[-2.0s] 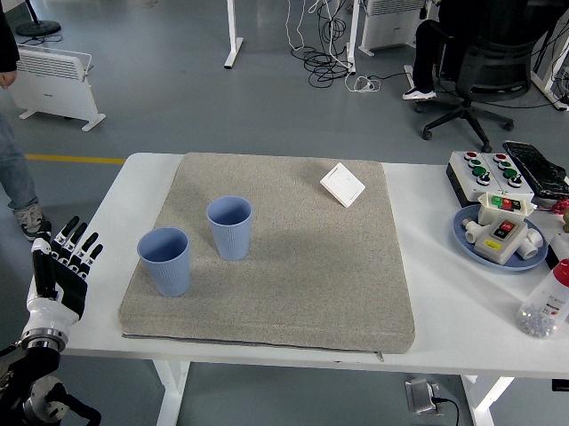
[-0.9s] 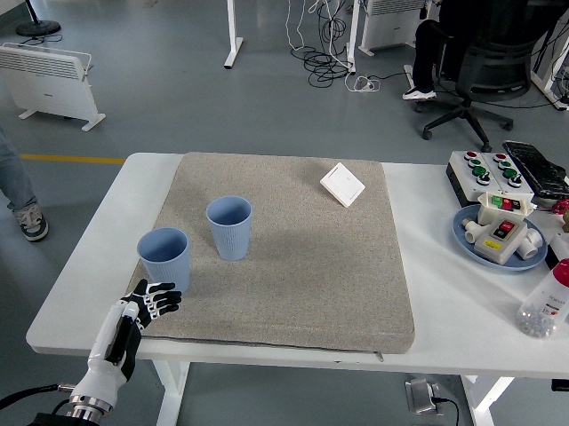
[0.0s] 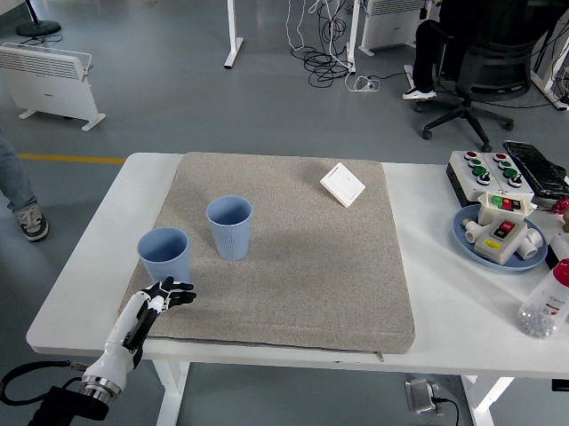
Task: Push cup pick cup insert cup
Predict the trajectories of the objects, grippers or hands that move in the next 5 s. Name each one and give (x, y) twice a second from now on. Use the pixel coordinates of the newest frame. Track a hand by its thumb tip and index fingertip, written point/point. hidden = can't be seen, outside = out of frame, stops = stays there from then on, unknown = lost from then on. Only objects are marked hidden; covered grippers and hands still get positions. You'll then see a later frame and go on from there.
blue ribbed cup: (166, 261) (166, 261) (167, 257) (168, 250) (169, 242) (170, 235) (170, 228) (171, 225) (172, 222) (172, 217) (173, 214)
black and white robot hand: (170, 279)/(192, 287) (167, 273)/(187, 282) (169, 268)/(188, 277) (173, 261)/(188, 270) (177, 251)/(192, 261) (178, 242)/(190, 252) (179, 234)/(191, 245) (181, 231)/(193, 241) (182, 229)/(194, 241) (187, 222)/(197, 233) (189, 217)/(200, 230)

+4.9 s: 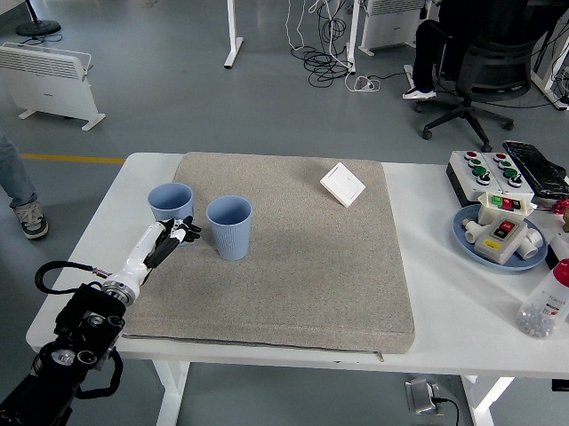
black and white robot hand: (189, 217)/(200, 230) (188, 217)/(199, 230) (168, 215)/(180, 226) (158, 179)/(172, 188) (204, 177)/(207, 165) (245, 211)/(237, 166) (252, 241)/(254, 185) (245, 241)/(252, 187) (236, 240)/(250, 197) (233, 240)/(246, 200) (236, 244)/(253, 204)

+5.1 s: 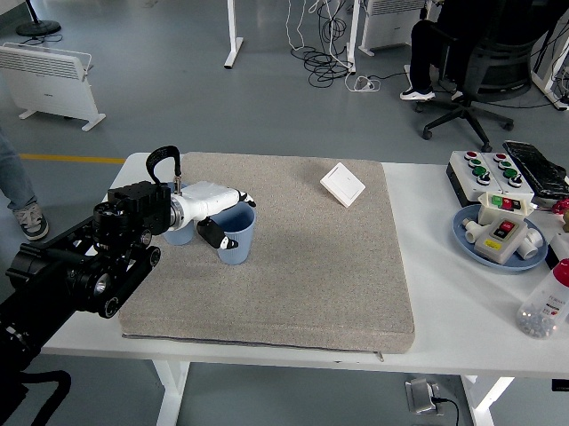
blue ribbed cup: (233, 232) (230, 203) (196, 160) (159, 151) (161, 163) (164, 169) (168, 178) (169, 197) (172, 205) stops
black and white robot hand: (236, 245)/(254, 205) (233, 217)/(253, 175) (201, 173)/(217, 129) (166, 161)/(177, 119) (168, 172)/(178, 132) (171, 178)/(180, 138) (175, 183)/(184, 144) (182, 187)/(186, 143) (184, 147)/(178, 104) (120, 75)/(123, 75) (50, 128)/(79, 126)

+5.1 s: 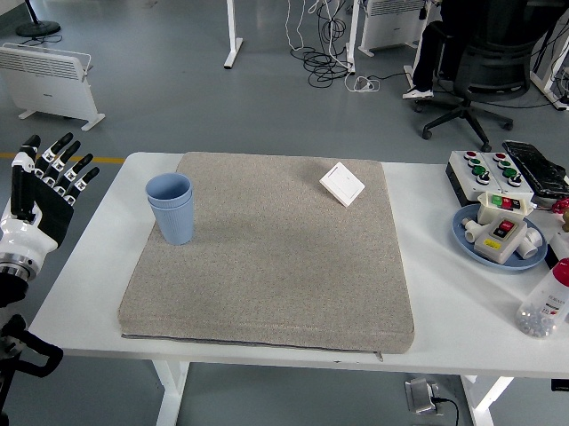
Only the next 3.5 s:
black and white robot hand: (36, 138)/(70, 136) (54, 210)/(87, 206) (65, 232)/(94, 226) (71, 232)/(99, 227) (75, 231)/(103, 226) (78, 230)/(106, 225) stops

